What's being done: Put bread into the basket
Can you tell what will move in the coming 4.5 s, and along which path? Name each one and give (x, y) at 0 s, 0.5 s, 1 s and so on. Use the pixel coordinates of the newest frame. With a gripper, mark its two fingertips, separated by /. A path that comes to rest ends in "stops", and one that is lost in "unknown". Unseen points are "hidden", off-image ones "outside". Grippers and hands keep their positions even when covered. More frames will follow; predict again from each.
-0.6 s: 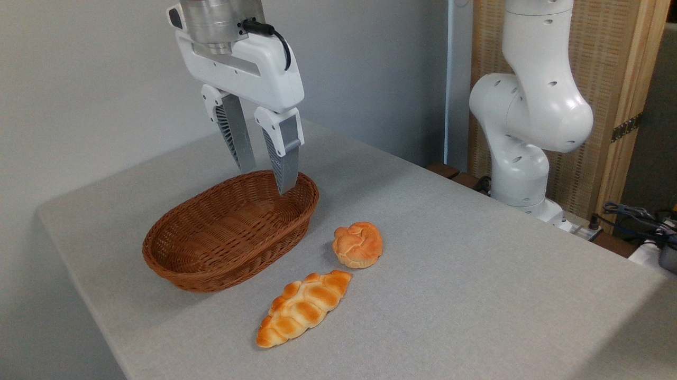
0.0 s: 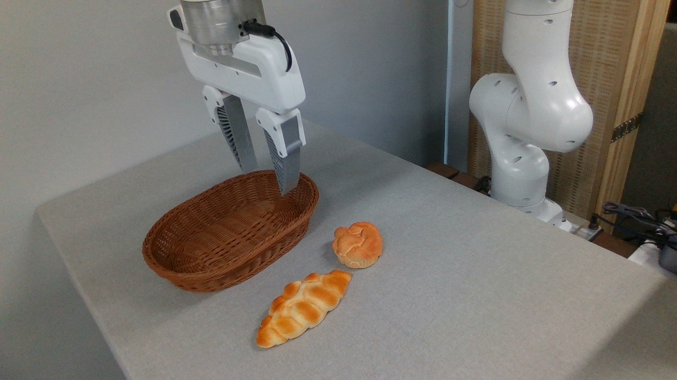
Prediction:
round knotted bread roll: (358, 245) (358, 245) (358, 245) (358, 245) (352, 238) (286, 214) (229, 210) (205, 225) (222, 244) (222, 244)
white gripper with gray fingers: (286, 194)/(250, 174) (320, 221)/(296, 196) (355, 249)/(342, 218) (367, 262)/(360, 233) (360, 250)/(354, 227) (296, 222)/(285, 204) (243, 218)/(227, 201) (222, 232)/(202, 216) (225, 234)/(199, 212) (219, 220)/(186, 192)

